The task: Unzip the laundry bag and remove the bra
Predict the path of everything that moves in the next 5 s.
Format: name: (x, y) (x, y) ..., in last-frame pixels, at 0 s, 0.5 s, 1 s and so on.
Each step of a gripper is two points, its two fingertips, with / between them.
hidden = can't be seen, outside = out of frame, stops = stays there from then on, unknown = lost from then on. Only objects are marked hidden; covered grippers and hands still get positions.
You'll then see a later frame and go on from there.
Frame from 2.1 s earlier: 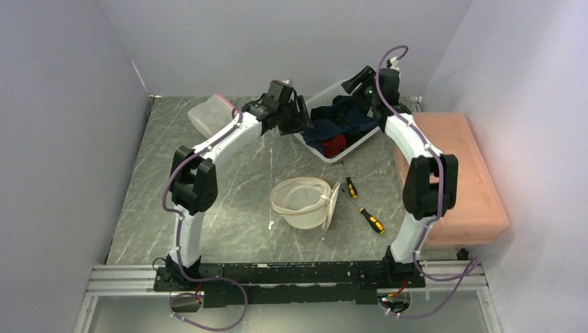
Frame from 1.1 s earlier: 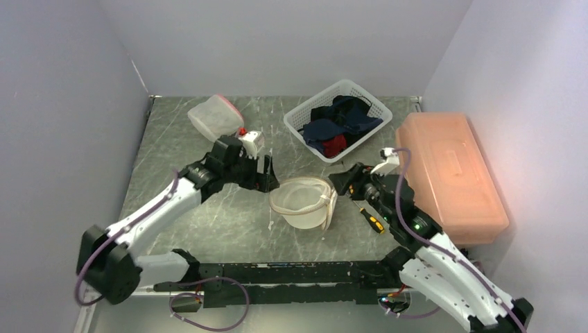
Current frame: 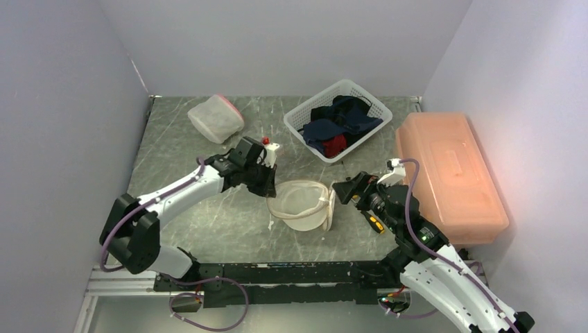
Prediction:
beige-trimmed mesh laundry bag: (301, 205) (282, 194) (277, 206) (276, 207) (276, 208) (276, 208) (281, 200) (292, 184) (294, 188) stops
robot's left gripper: (275, 195)/(275, 195) (269, 173)/(269, 173) (250, 193)/(250, 193) (245, 196)/(245, 196) (247, 197)/(247, 197) (247, 201)/(247, 201) (249, 198)/(249, 198) (259, 185)/(259, 185) (257, 195)/(262, 194) (251, 186)/(275, 187) (295, 182)/(318, 200)
robot's right gripper: (334, 184)/(355, 188) (331, 178)/(352, 180) (320, 193)/(339, 195) (324, 213)/(340, 215) (325, 210)/(334, 211) (320, 207)/(320, 207) (324, 177)/(325, 177) (335, 162)/(335, 161) (333, 176)/(333, 176) stops

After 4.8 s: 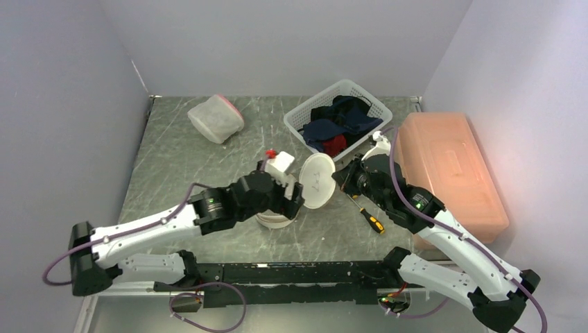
beige-trimmed mesh laundry bag: (294, 191) (296, 190) (296, 187) (293, 186) (284, 189) (275, 192) (271, 200) (270, 205) (269, 206) (269, 206) (280, 196)
robot's left gripper: (281, 185)/(304, 200) (312, 185)/(332, 206) (315, 185)/(324, 193) (321, 191)/(321, 191) (299, 192)/(299, 192) (269, 184)/(270, 184) (256, 202)/(256, 202) (258, 207)/(258, 207) (258, 207)/(258, 207) (258, 208)/(258, 208) (227, 202)/(243, 193)
robot's right gripper: (335, 174)/(335, 174) (334, 174)/(335, 174) (338, 173)/(339, 173) (334, 172)/(338, 173) (331, 165)/(354, 169) (314, 182)/(331, 180) (297, 184)/(313, 184) (286, 197)/(300, 201) (280, 202)/(290, 207) (280, 203)/(282, 205) (293, 183)/(294, 184)

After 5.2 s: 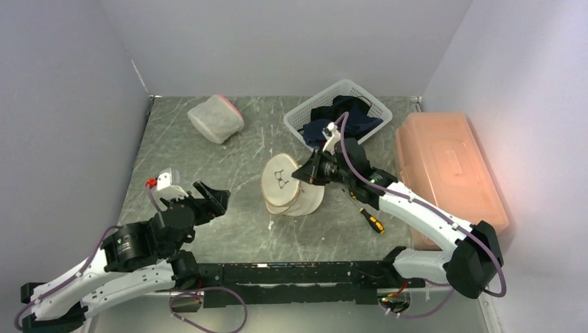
beige-trimmed mesh laundry bag: (290, 187) (257, 172) (274, 207) (273, 203) (275, 204) (276, 205) (276, 206) (265, 205) (249, 202) stops
robot's left gripper: (206, 199)/(228, 191) (191, 184)/(217, 178) (218, 198)/(244, 196) (241, 210)/(261, 212) (257, 205)/(272, 205) (266, 194)/(276, 195) (273, 204)/(273, 204) (265, 203)/(265, 203) (222, 199)/(222, 199) (257, 191)/(283, 193) (255, 197)/(276, 205)
robot's right gripper: (294, 175)/(294, 175) (273, 162)/(273, 162) (293, 207)/(294, 208) (290, 195)/(291, 195) (284, 197)/(294, 200) (297, 199)/(317, 201) (309, 202)/(328, 202) (312, 204)/(331, 204) (314, 202)/(333, 202) (319, 206)/(338, 206) (319, 208)/(339, 207)

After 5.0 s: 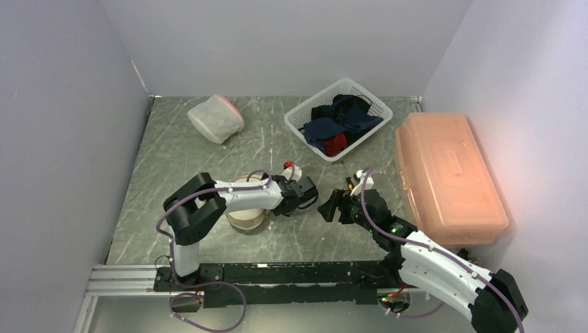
beige-trimmed mesh laundry bag: (246, 203) (222, 198) (203, 189) stops
pink-trimmed white mesh laundry bag: (216, 119) (216, 119) (216, 119) (216, 119) (216, 119) (216, 122) (217, 108) (244, 132) (277, 171) (280, 190) (270, 201)
robot's left gripper: (255, 197)/(276, 205) (227, 196)/(245, 198) (208, 192)/(229, 190) (218, 128)/(243, 119) (223, 107)/(244, 98) (220, 117)/(230, 113) (226, 103)/(226, 103) (247, 96)/(247, 96) (282, 173)/(282, 173) (287, 197)/(287, 197) (277, 199)/(277, 199)
robot's right gripper: (319, 208)/(339, 207) (318, 209)/(338, 208) (319, 208)/(338, 206) (319, 209)/(339, 207) (321, 209)/(340, 208) (323, 208)/(343, 207) (323, 208)/(344, 208) (323, 194)/(345, 193) (330, 186)/(352, 188) (332, 187)/(350, 187) (312, 200)/(326, 203)

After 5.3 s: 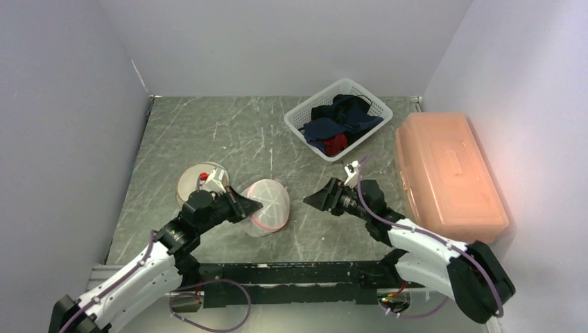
pink-trimmed white mesh laundry bag: (264, 207) (246, 212) (237, 213) (266, 202) (269, 217) (269, 217) (270, 217) (270, 216) (268, 210) (280, 203) (285, 220)
robot's left gripper: (261, 204)/(261, 204) (242, 211)/(244, 210) (241, 211)/(241, 211) (278, 194)/(278, 194) (244, 212)/(257, 204) (236, 204)/(258, 199) (264, 221)/(285, 227) (270, 233)/(289, 235) (277, 223)/(277, 223) (276, 222)/(276, 222) (284, 243)/(284, 243)
robot's right gripper: (304, 200)/(315, 203) (277, 199)/(287, 202) (265, 203)/(274, 206) (304, 176)/(315, 176) (305, 199)/(318, 201) (301, 201)/(314, 202) (308, 199)/(322, 200) (311, 202)/(325, 203) (313, 203)/(327, 203) (323, 194)/(326, 181) (316, 208)/(309, 186)

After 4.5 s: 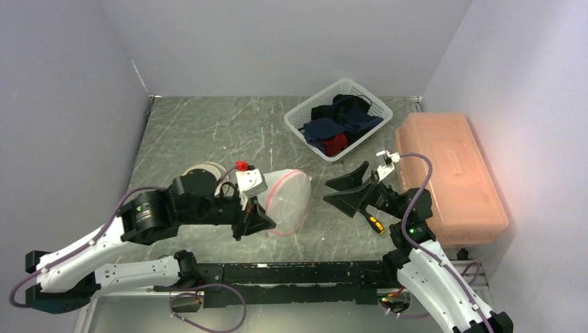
pink-trimmed white mesh laundry bag: (281, 202) (285, 222) (288, 238) (289, 240) (298, 215) (307, 172) (320, 171) (329, 175) (331, 177) (330, 178) (311, 199)
robot's left gripper: (276, 224)/(276, 224) (285, 244)/(285, 244) (285, 252)/(285, 253) (281, 255)/(281, 255) (280, 235)/(278, 251) (249, 187)/(268, 206) (288, 198)/(304, 201) (311, 189)/(318, 186) (321, 197)/(325, 193) (323, 196)/(324, 194) (313, 196)/(313, 196)
robot's right gripper: (324, 195)/(326, 181) (315, 209)/(308, 186) (309, 211)/(307, 186) (305, 226)/(300, 207) (304, 218)/(303, 217) (317, 160)/(317, 160) (333, 156)/(333, 156) (340, 161)/(340, 162) (344, 162)/(344, 162) (345, 162)/(345, 163) (338, 169)/(348, 177)

